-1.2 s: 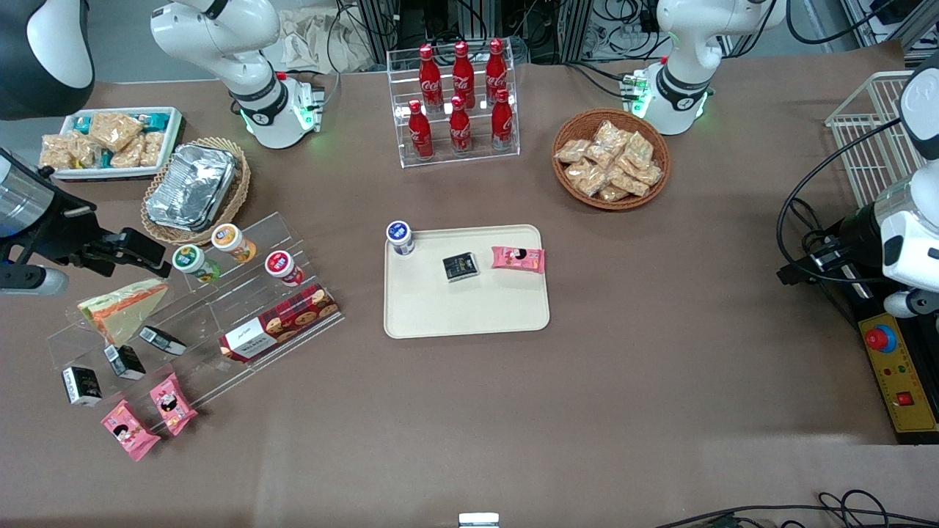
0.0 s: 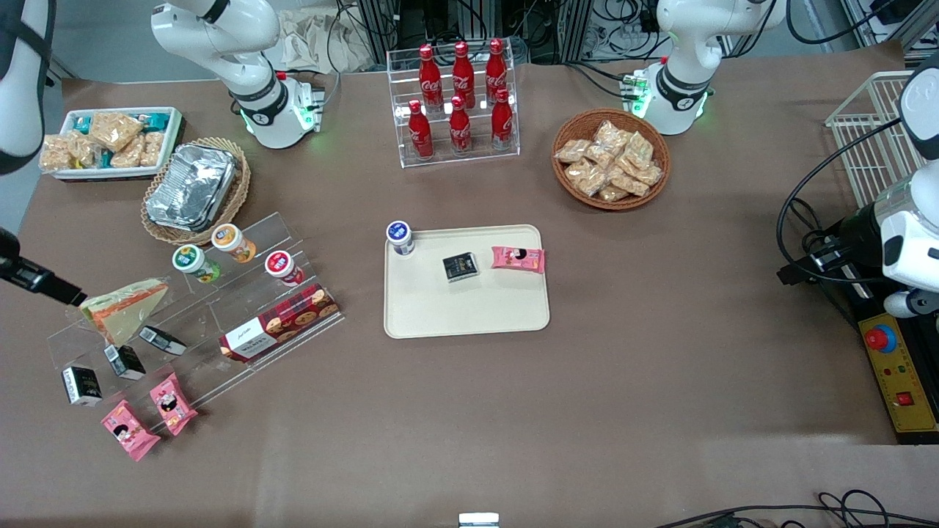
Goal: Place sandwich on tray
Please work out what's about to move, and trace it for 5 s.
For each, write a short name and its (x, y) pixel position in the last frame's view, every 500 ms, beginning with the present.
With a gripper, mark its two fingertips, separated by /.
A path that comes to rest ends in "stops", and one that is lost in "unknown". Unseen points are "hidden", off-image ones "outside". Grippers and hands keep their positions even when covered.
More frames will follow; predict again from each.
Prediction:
wrapped triangular sandwich: (123, 309) (123, 309) (123, 309) (129, 307) (128, 305) (132, 286) (220, 269) (328, 281) (390, 302) (433, 318) (455, 325)
gripper: (35, 278)/(81, 301) (46, 297)/(80, 327) (84, 301)/(113, 330) (104, 304)/(131, 330) (111, 308)/(125, 318) (104, 286)/(115, 291) (213, 278)/(224, 283) (314, 281)/(322, 290) (390, 305)/(393, 315) (422, 315)/(424, 325) (445, 321)/(445, 331)

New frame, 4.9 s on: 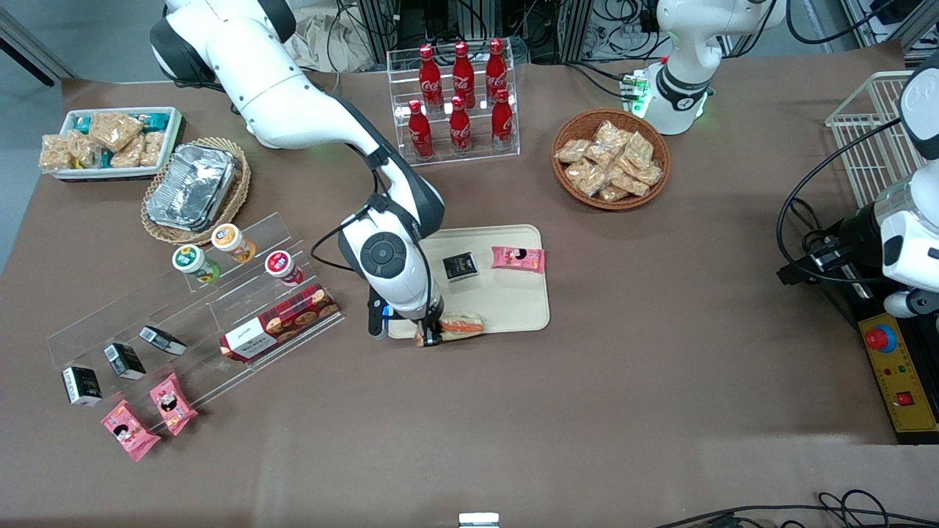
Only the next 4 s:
gripper: (441, 323)/(442, 333) (458, 316)/(458, 325) (460, 314)/(460, 323) (458, 310)/(457, 329) (450, 293)/(450, 329) (411, 276)/(417, 318) (279, 277)/(314, 307) (150, 286)/(200, 297) (54, 292)/(114, 291)

